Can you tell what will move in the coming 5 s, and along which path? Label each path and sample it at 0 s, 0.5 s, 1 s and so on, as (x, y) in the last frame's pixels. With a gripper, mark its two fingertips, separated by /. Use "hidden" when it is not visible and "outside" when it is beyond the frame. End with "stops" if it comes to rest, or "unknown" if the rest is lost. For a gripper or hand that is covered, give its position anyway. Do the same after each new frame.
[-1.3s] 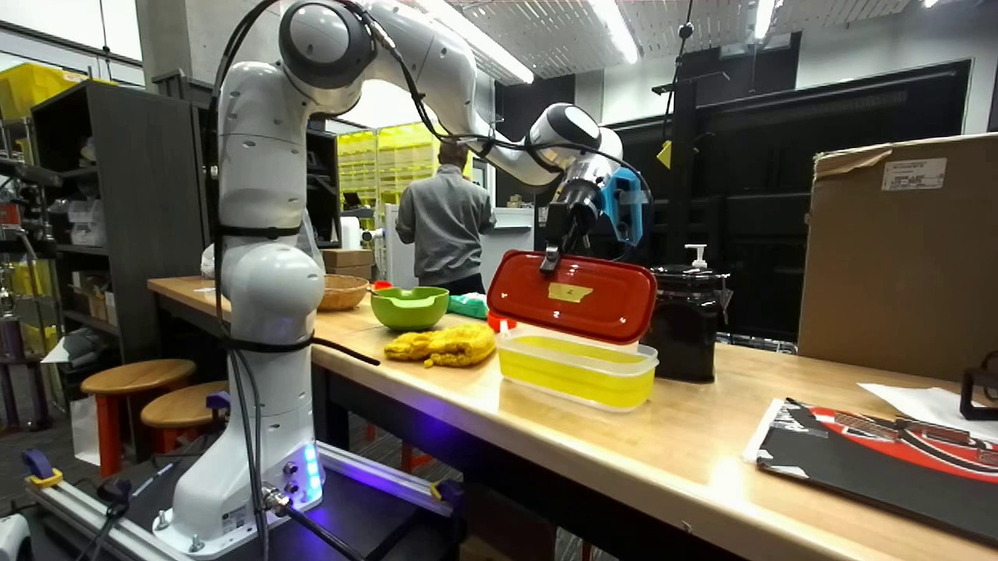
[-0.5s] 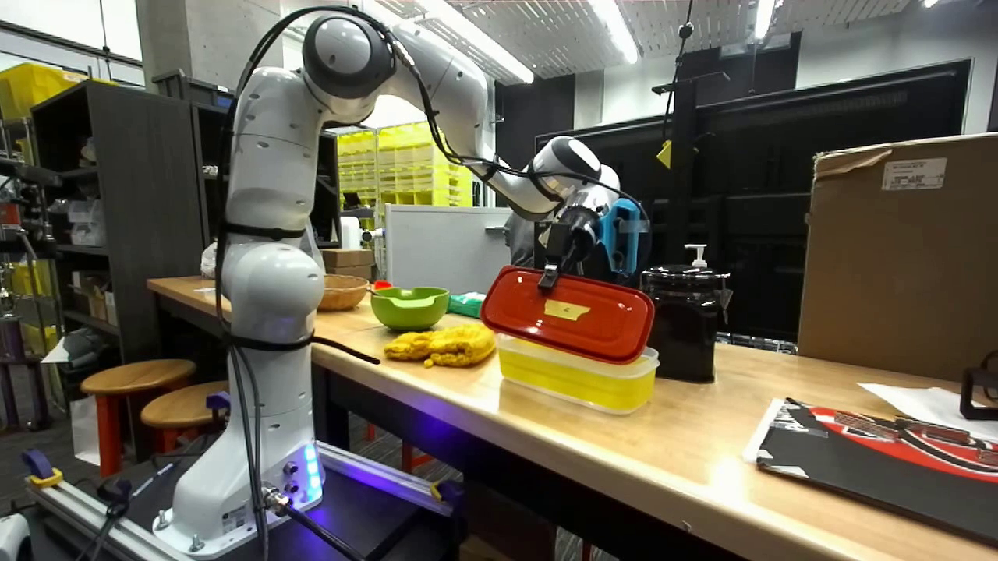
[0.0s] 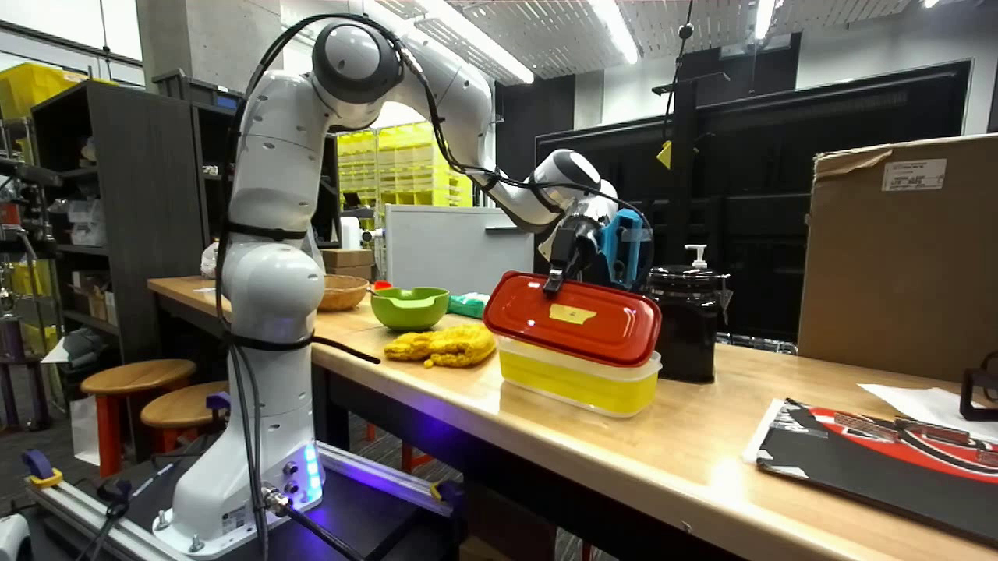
red plastic lid: (571, 318) (570, 326) (568, 334) (568, 341) stops
gripper: (551, 299)/(550, 293) (551, 303)/(551, 297) (551, 309)/(552, 302) (552, 326)/(556, 298) (559, 332)/(565, 289) (574, 326)/(576, 287) (583, 316)/(583, 282) (586, 300)/(582, 272) (585, 281)/(577, 257) (586, 264)/(574, 243) (599, 247)/(588, 229)

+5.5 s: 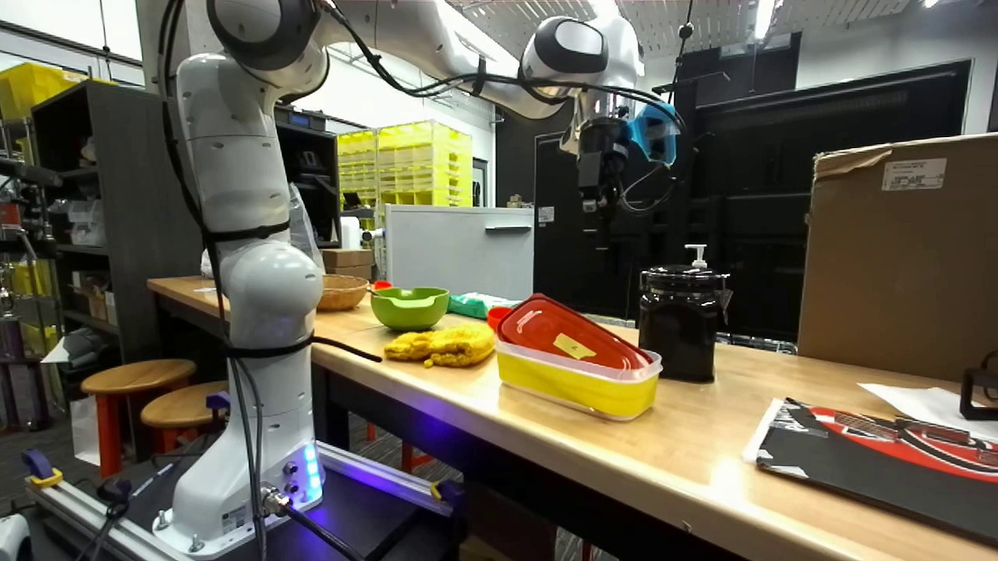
gripper: (602, 246)/(591, 229) (550, 256)/(535, 241) (490, 259)/(468, 247) (492, 259)/(470, 247) (492, 259)/(470, 247) (488, 261)/(469, 249) (490, 260)/(490, 248) (495, 269)/(508, 262) (481, 283)/(504, 278) (479, 283)/(502, 278) (478, 279)/(494, 280)

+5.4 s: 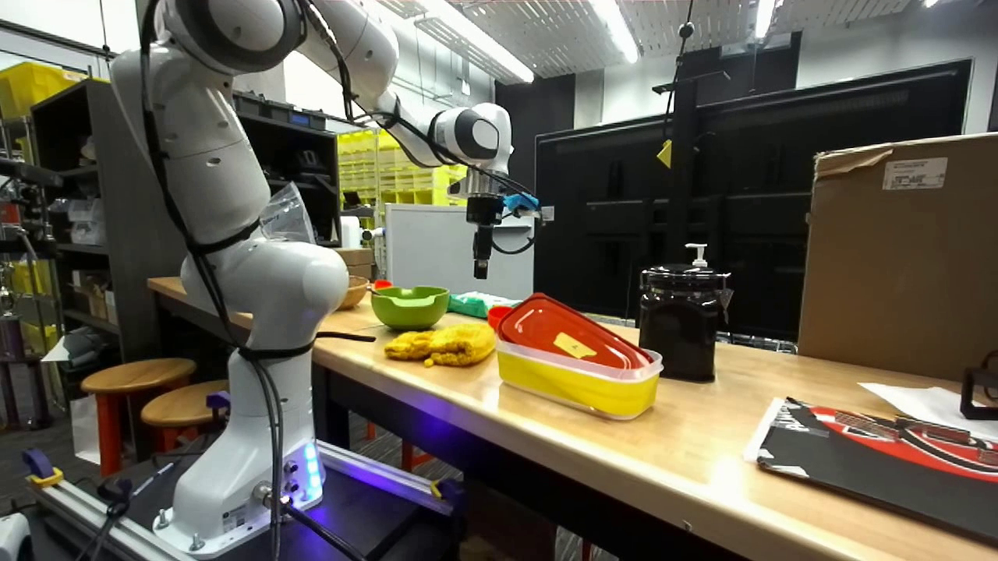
gripper: (478, 279)/(481, 280) (478, 282)/(480, 282) (490, 283)/(481, 287) (498, 293)/(474, 299) (498, 296)/(468, 301) (499, 297)/(468, 302) (510, 298)/(477, 302) (524, 308)/(489, 312) (531, 320)/(495, 322) (533, 327)/(496, 327) (527, 336)/(490, 334)

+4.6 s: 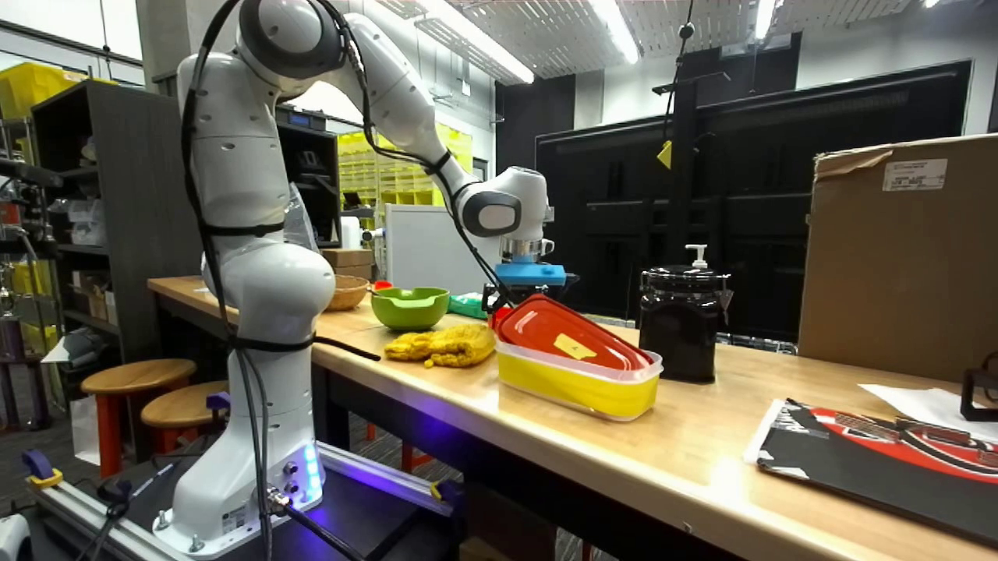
small red cup: (502, 321) (502, 321) (506, 322) (510, 323) (509, 318) (510, 307) (511, 296) (503, 284) (480, 279) (457, 277) (435, 277)
gripper: (532, 329)/(495, 329) (527, 336)/(493, 334) (522, 335)/(509, 334) (517, 334)/(510, 334) (517, 332)/(510, 332) (518, 322)/(512, 322) (521, 306)/(514, 307) (512, 291)/(506, 292) (488, 283)/(481, 284) (453, 275)/(445, 277) (427, 272)/(420, 273)

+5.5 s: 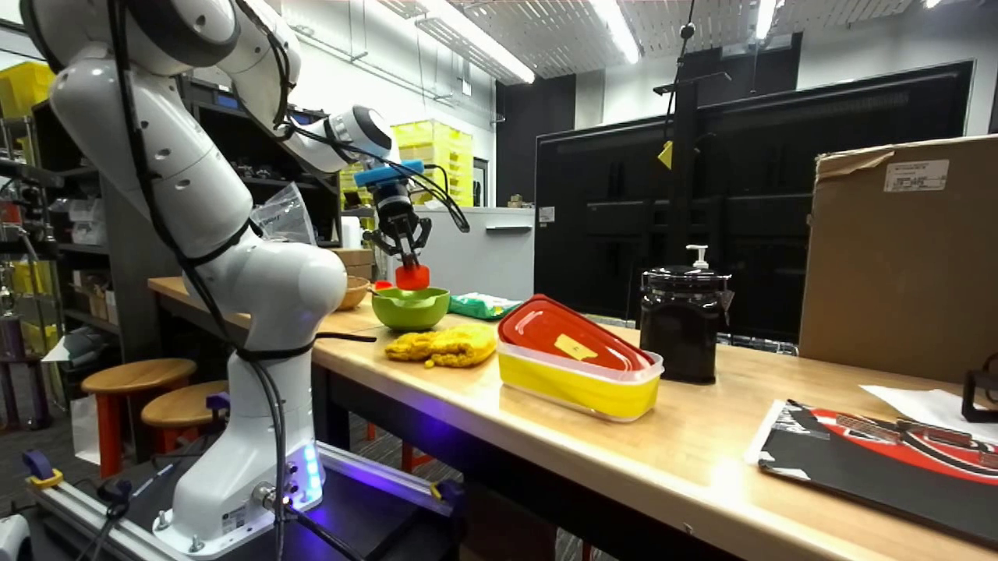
gripper: (417, 268)/(409, 270) (424, 263)/(417, 265) (434, 264)/(427, 266) (434, 259)/(428, 260) (432, 247)/(425, 248) (429, 244)/(422, 245) (428, 241)/(421, 242) (429, 237)/(422, 237) (423, 235)/(416, 234) (416, 236)/(409, 235) (413, 239)/(406, 238)

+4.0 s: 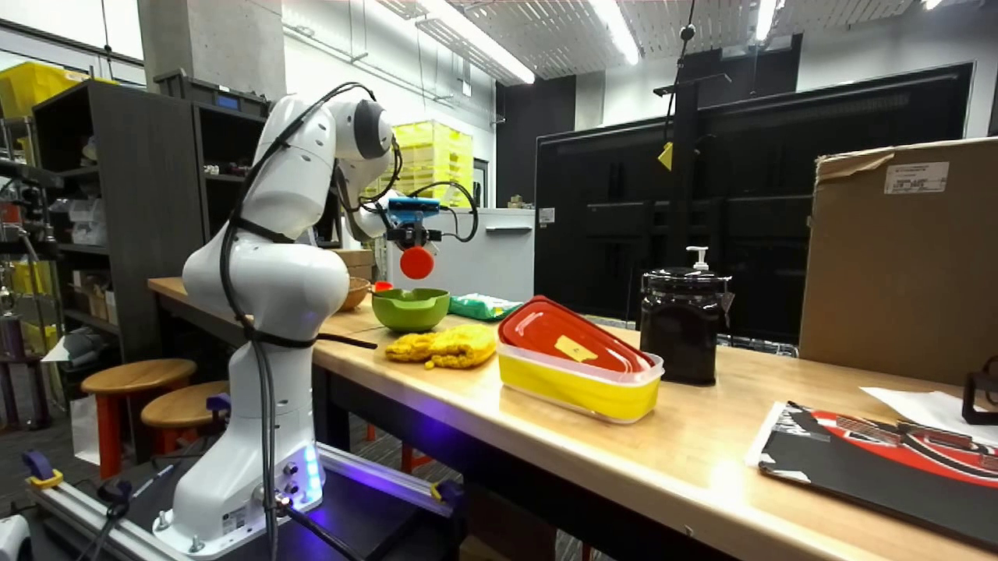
small red cup: (416, 262) (412, 263) (407, 264) (405, 264) (408, 261) (412, 258) (415, 261) (420, 270) (431, 283) (447, 277) (466, 273)
gripper: (423, 235)/(416, 234) (416, 236)/(409, 235) (413, 239)/(406, 238) (417, 240)/(410, 239) (423, 238)/(417, 237) (425, 234)/(419, 233) (427, 232)/(421, 230) (432, 246)/(426, 244) (445, 263)/(439, 261) (458, 260)/(451, 258) (479, 268)/(473, 267)

